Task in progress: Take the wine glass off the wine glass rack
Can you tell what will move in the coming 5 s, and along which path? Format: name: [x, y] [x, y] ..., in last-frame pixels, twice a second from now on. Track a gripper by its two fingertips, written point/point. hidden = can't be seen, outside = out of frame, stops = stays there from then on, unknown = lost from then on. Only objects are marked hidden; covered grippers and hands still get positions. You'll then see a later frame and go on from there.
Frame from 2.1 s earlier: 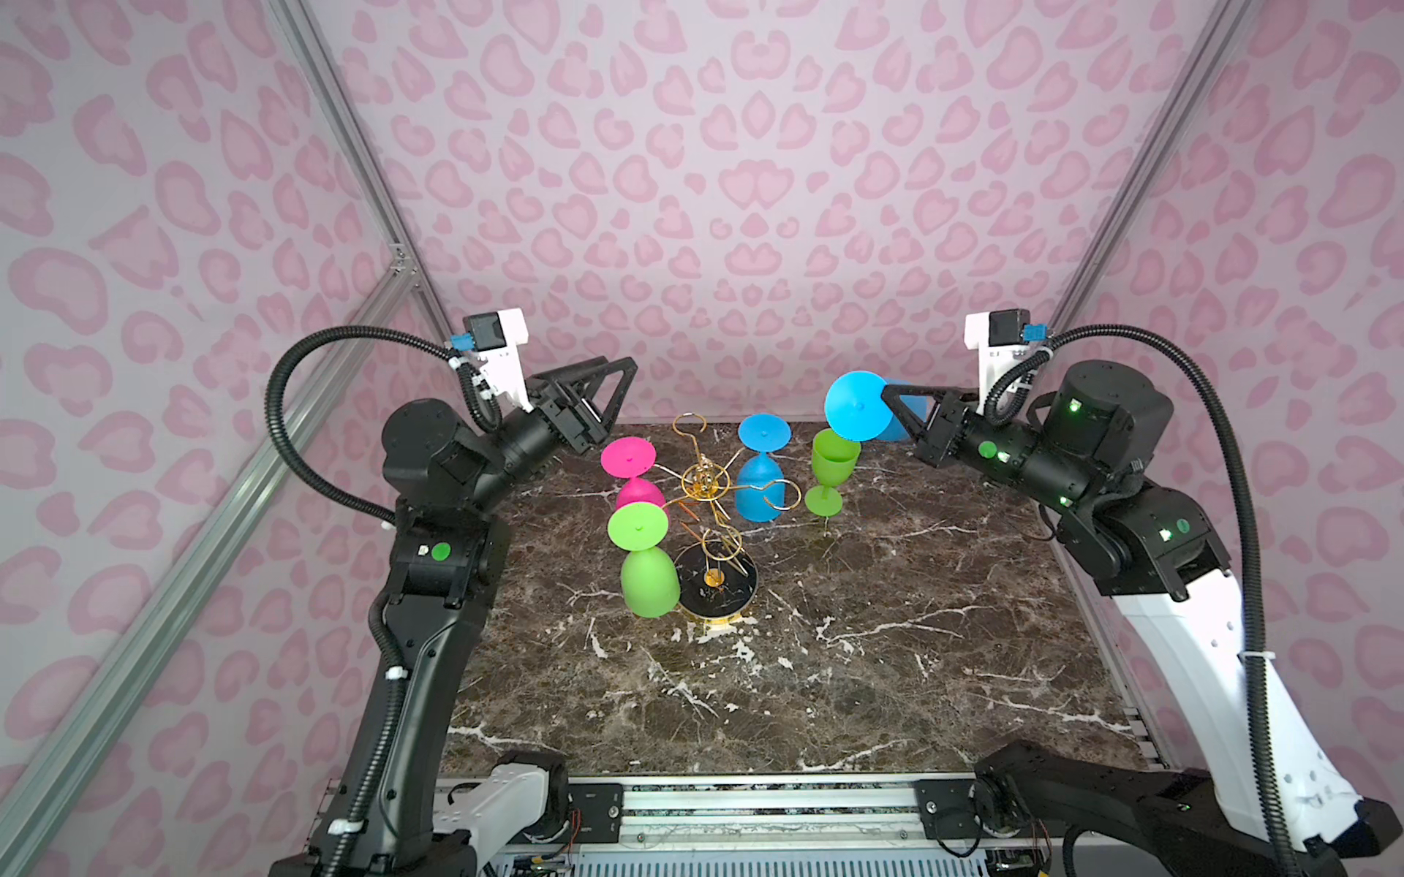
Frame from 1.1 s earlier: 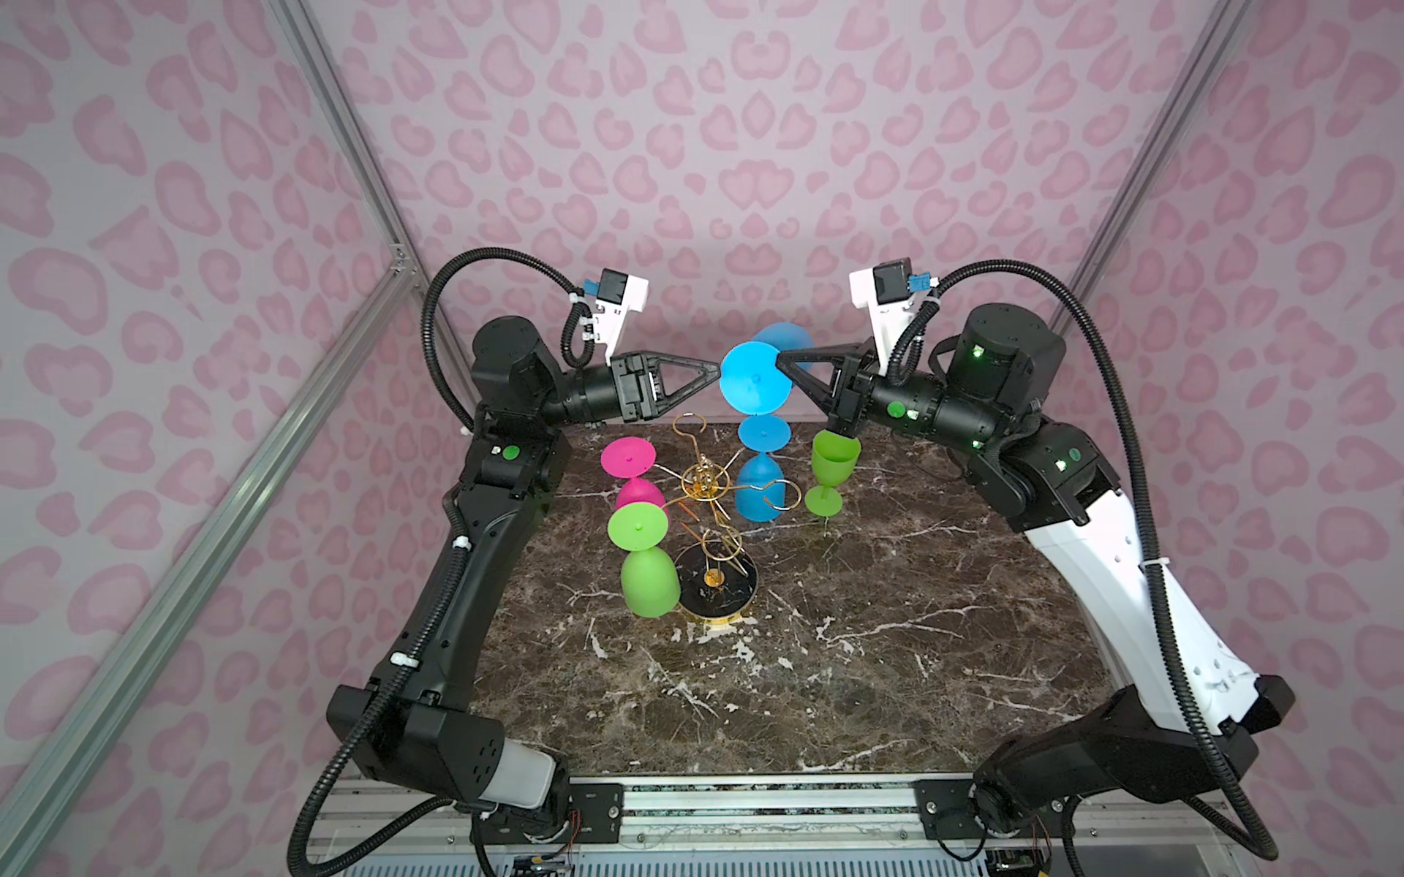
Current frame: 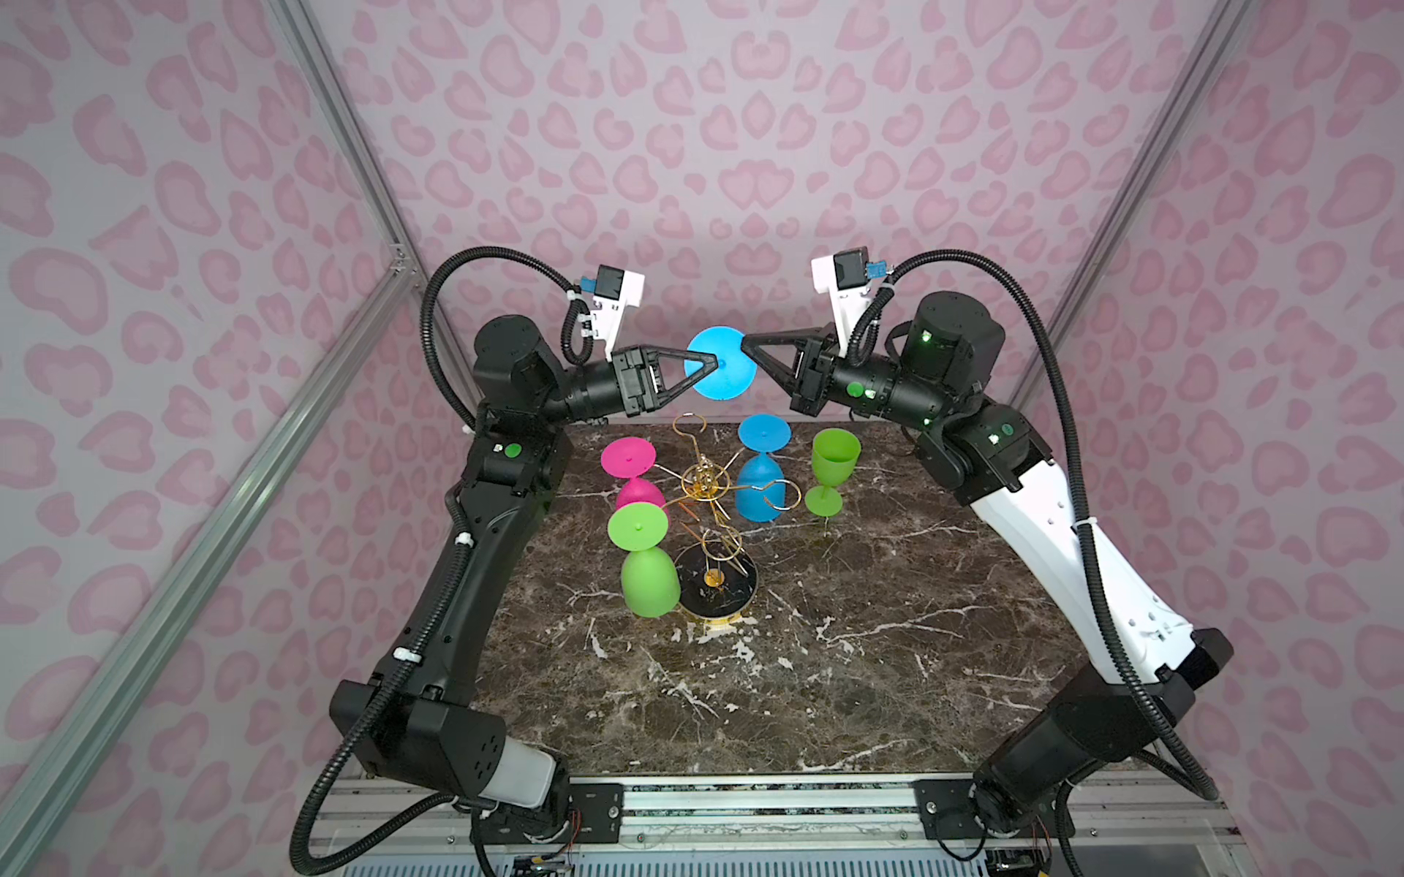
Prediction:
blue plastic wine glass: [722, 362] [713, 347] [706, 333] [703, 332] [702, 331] [702, 331] [704, 329] [709, 329] [759, 314] [787, 342] [801, 373]
robot's left gripper: [716, 362]/[716, 363] [708, 347]/[709, 347] [697, 328]/[697, 328] [691, 322]/[691, 322] [690, 320]/[690, 320] [690, 319]/[690, 318] [690, 317]/[690, 316] [690, 318]/[689, 311] [684, 319]/[683, 310] [659, 322]/[683, 337] [682, 337]/[706, 369]
robot's right gripper: [742, 344]/[743, 343] [781, 359]/[804, 344] [750, 413]/[793, 372] [708, 389]/[754, 339] [694, 368]/[746, 320] [686, 357]/[735, 310] [681, 352]/[723, 309] [685, 353]/[722, 313] [733, 340]/[770, 306] [779, 348]/[817, 319] [788, 403]/[822, 377]

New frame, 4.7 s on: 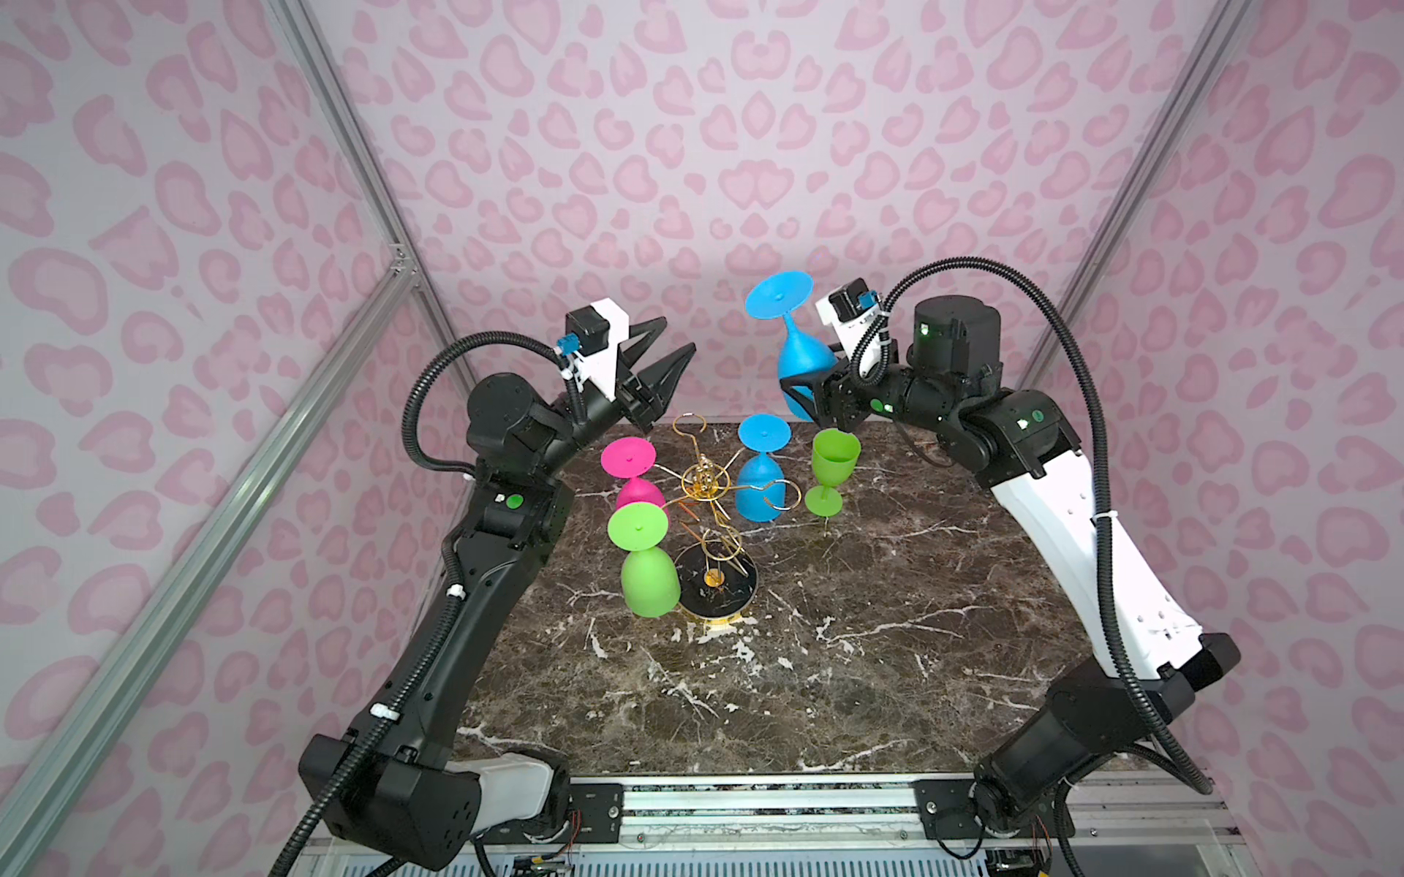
blue plastic wine glass: [801, 355] [792, 385] [765, 404] [758, 413] [757, 411] [764, 399] [744, 362] stops
robot's left gripper: [667, 322]/[694, 347] [702, 352]/[719, 385] [714, 360]/[727, 387] [716, 362]/[725, 380] [720, 368]/[722, 371] [711, 343]/[713, 347] [669, 320]/[672, 322] [666, 332]/[669, 334] stops
robot's right gripper: [784, 383]/[819, 355] [780, 414]/[814, 388] [756, 435]/[787, 408] [747, 451]/[777, 423] [742, 450]/[772, 424] [773, 429]/[813, 396] [857, 403]/[882, 384] [820, 395]/[834, 388] [789, 368]/[801, 363] [775, 361]/[776, 361] [776, 359]/[777, 359]

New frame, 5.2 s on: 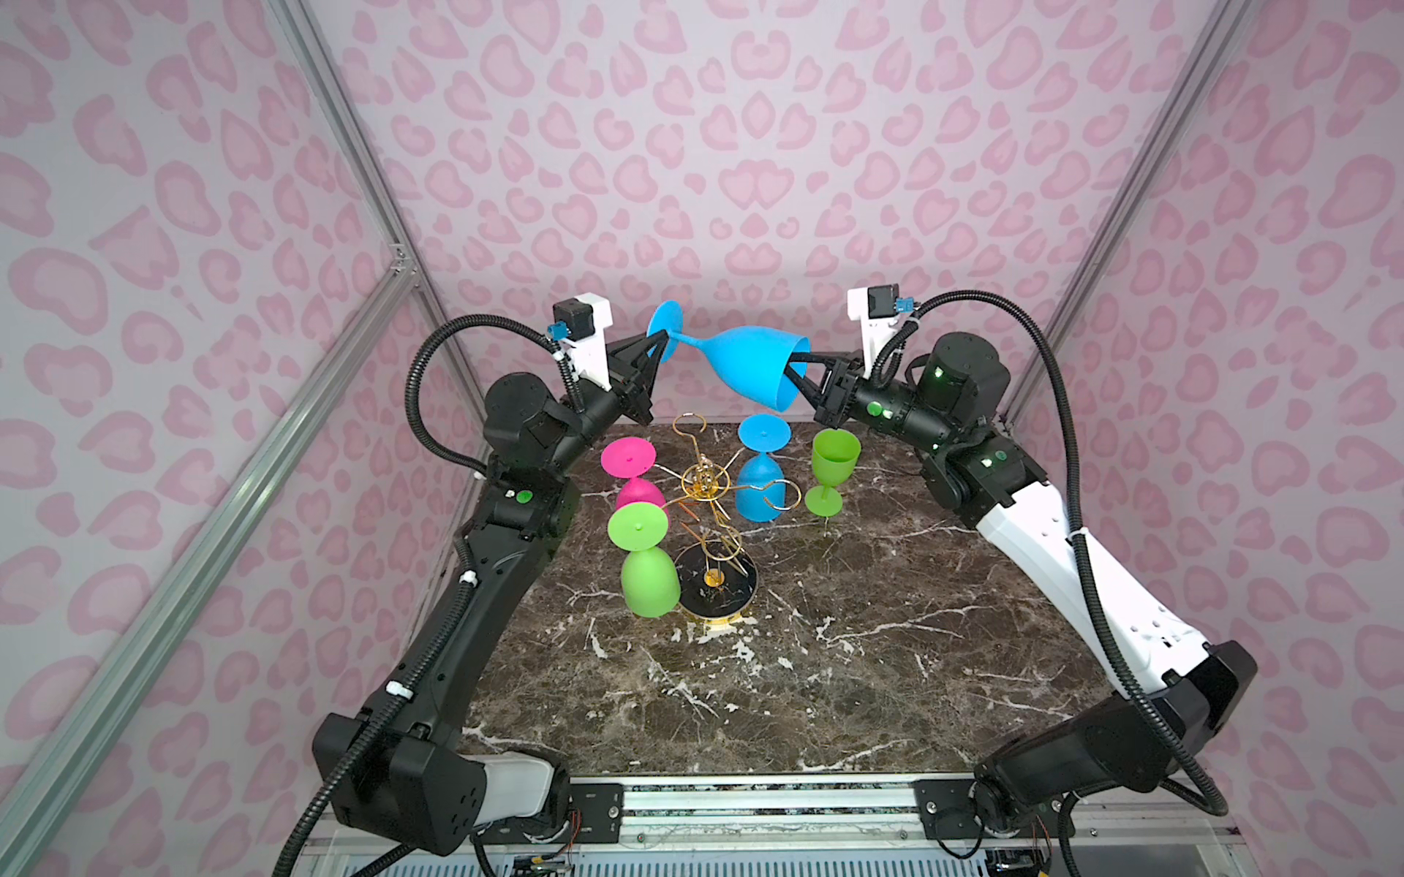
blue plastic wine glass: [741, 360] [827, 322] [913, 364] [917, 434] [909, 448] [901, 462] stops
robot's left gripper: [663, 333]/[668, 335] [628, 330]/[686, 356] [567, 350]/[637, 369] [526, 384]/[603, 396] [515, 402]/[593, 410] [510, 407]/[588, 412] [506, 427]/[575, 418] [549, 521]/[593, 506] [603, 571]/[623, 555] [621, 557]/[634, 543] [626, 552]/[633, 544]
robot's right gripper: [778, 359]/[779, 358] [866, 326]/[868, 325] [942, 362]/[945, 362] [943, 429]/[945, 429] [928, 451]/[930, 451] [917, 456]/[930, 454] [919, 414]/[943, 413] [902, 394]/[939, 397] [879, 401]/[915, 400] stops

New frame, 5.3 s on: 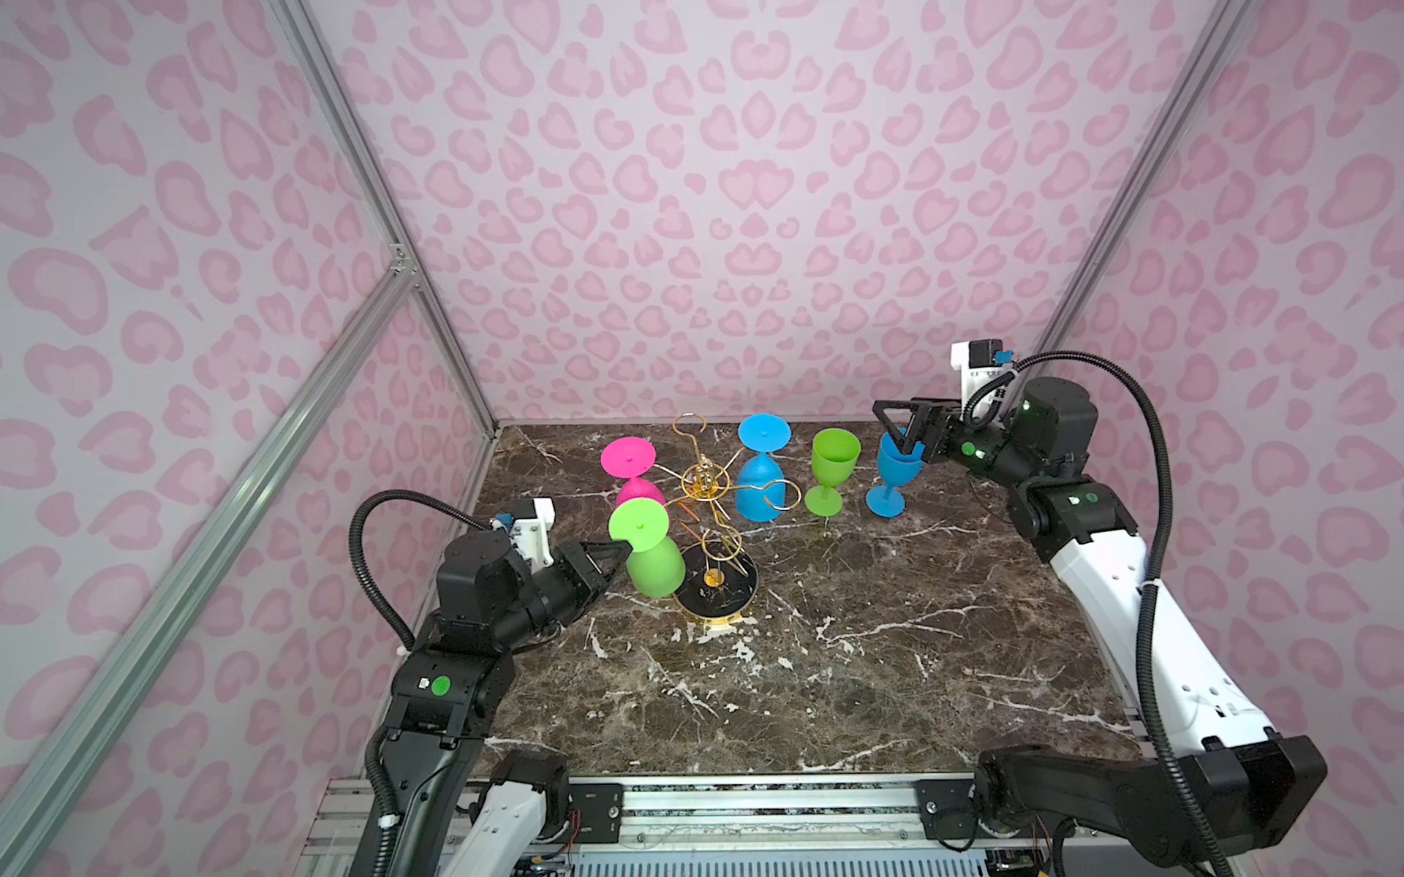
green plastic wine glass: [649, 550] [642, 550] [634, 550] [635, 548] [636, 545] [639, 540] [645, 535] [649, 531] [654, 522] stops
robot's left gripper: [625, 550]/[629, 544] [624, 541]/[626, 539] [623, 541]/[624, 539] [624, 540]/[625, 538] [620, 534]/[621, 533] [625, 530]/[625, 528] [628, 520]/[628, 518] [632, 516]/[632, 515] stops

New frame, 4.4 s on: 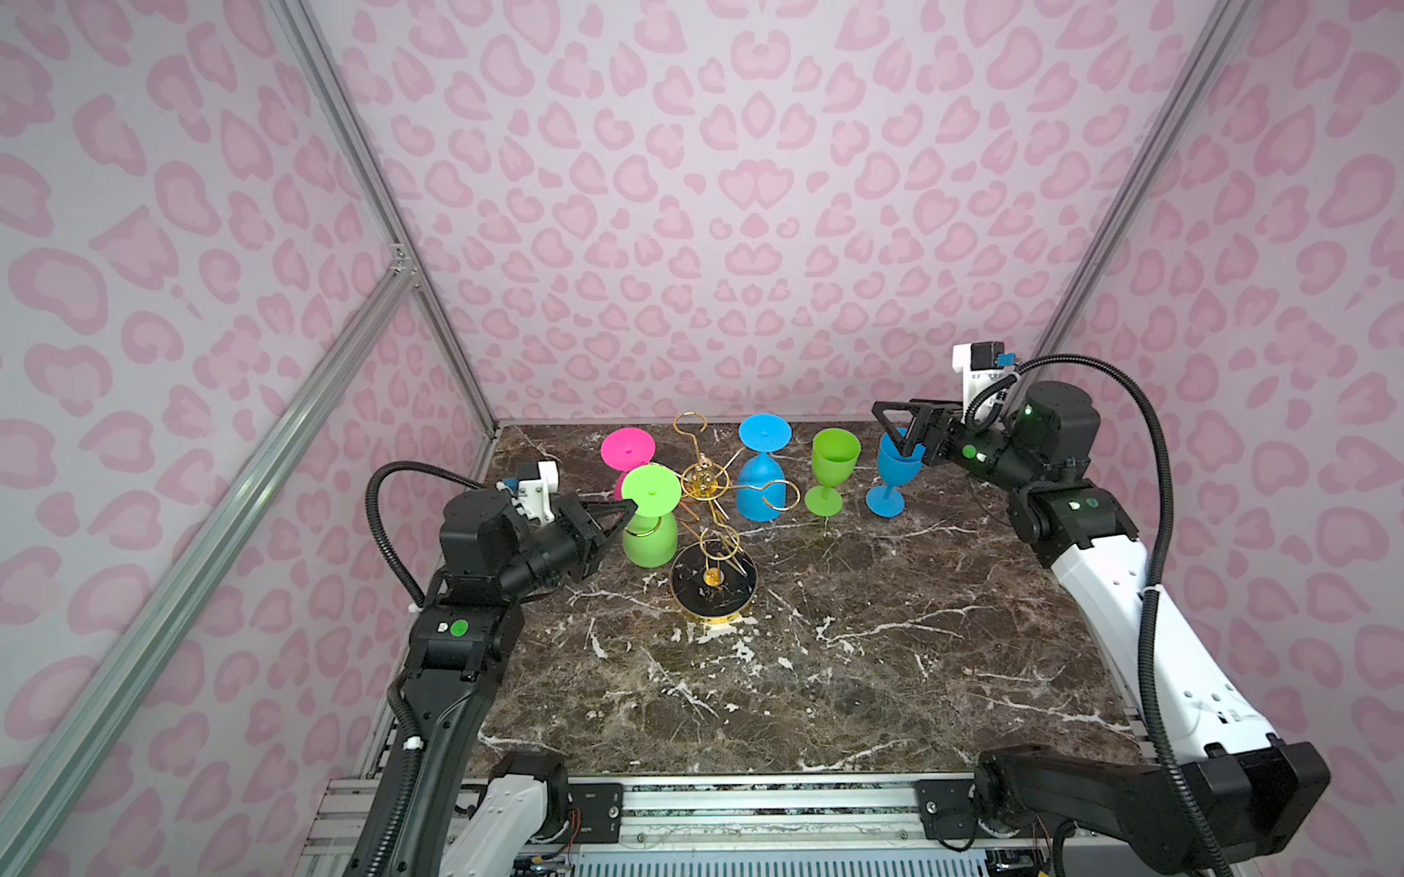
green plastic wine glass: [649, 517] [647, 517] [638, 522] [627, 524] [627, 539] [626, 554] [627, 568] [638, 580] [654, 584] [663, 571] [661, 543]
robot's left gripper: [633, 506]/[634, 504] [631, 504]/[632, 502] [624, 510]/[625, 509] [614, 515]/[614, 513] [609, 535]/[610, 534] [608, 546]/[608, 545] [609, 564]/[609, 562] [616, 567]/[617, 565] [630, 577]/[631, 575] [633, 564]/[634, 563] [629, 541]/[629, 540]

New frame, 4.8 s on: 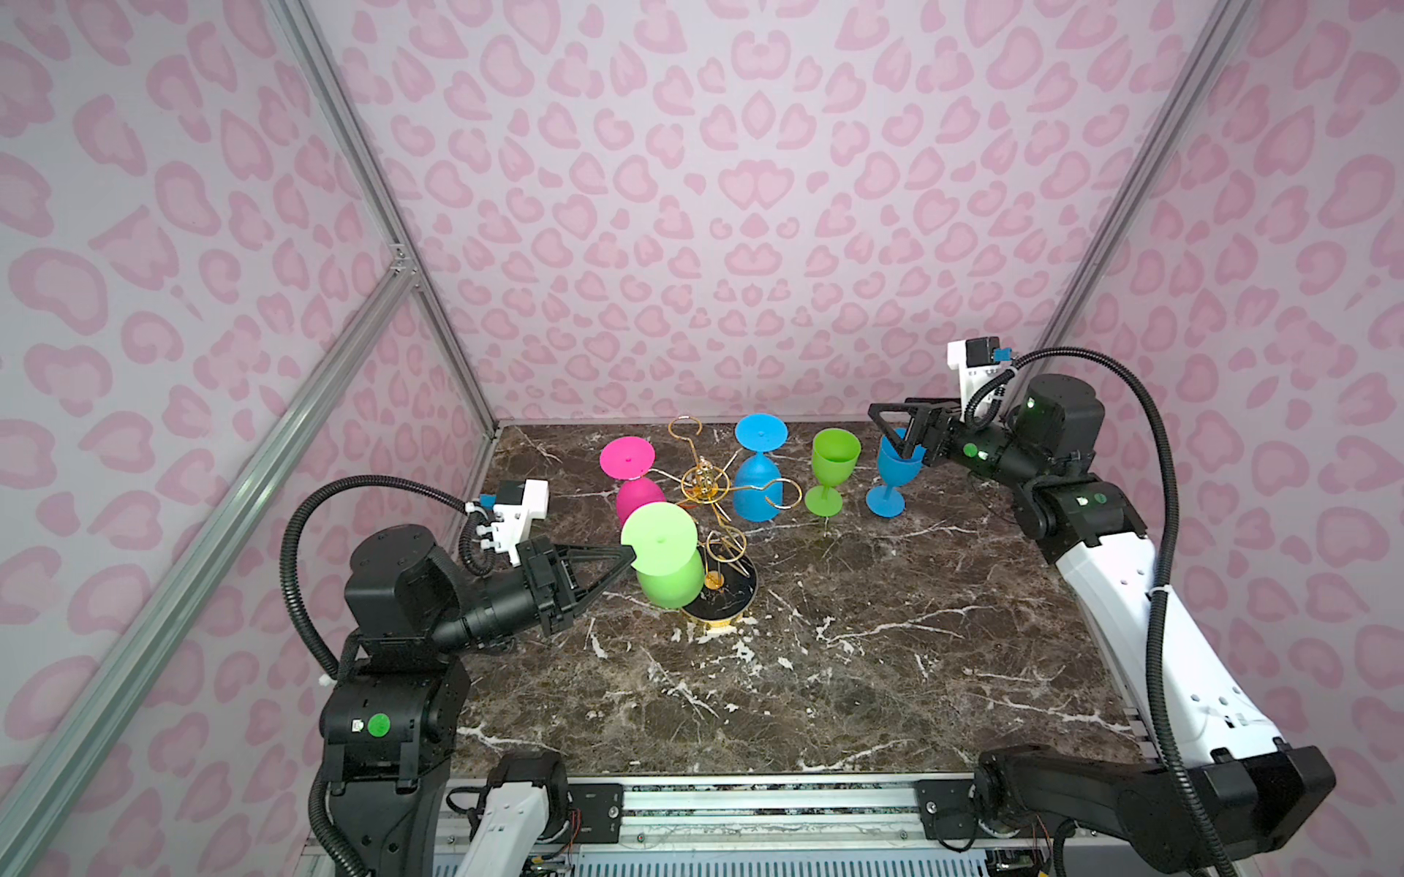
green plastic wine glass: [667, 559] [652, 520] [652, 498] [649, 463] [651, 410] [673, 375] [689, 366] [688, 362] [689, 359] [706, 351] [749, 362]
robot's left gripper: [632, 552]/[633, 550] [620, 517]/[620, 516] [617, 508]/[617, 506] [606, 460]/[606, 459] [604, 402]/[603, 400] [632, 369]/[631, 368] [645, 360]/[644, 358] [644, 358]/[643, 357] [644, 357]/[643, 355] [643, 362]/[634, 339] [630, 354]/[645, 347]
robot's right gripper: [871, 408]/[904, 403] [875, 400]/[908, 393] [872, 398]/[905, 390] [842, 405]/[874, 380] [774, 448]/[807, 390] [721, 430]/[756, 363] [691, 408]/[726, 344] [671, 398]/[702, 342] [670, 399]/[697, 351] [688, 377]/[716, 334] [751, 365]/[783, 335]

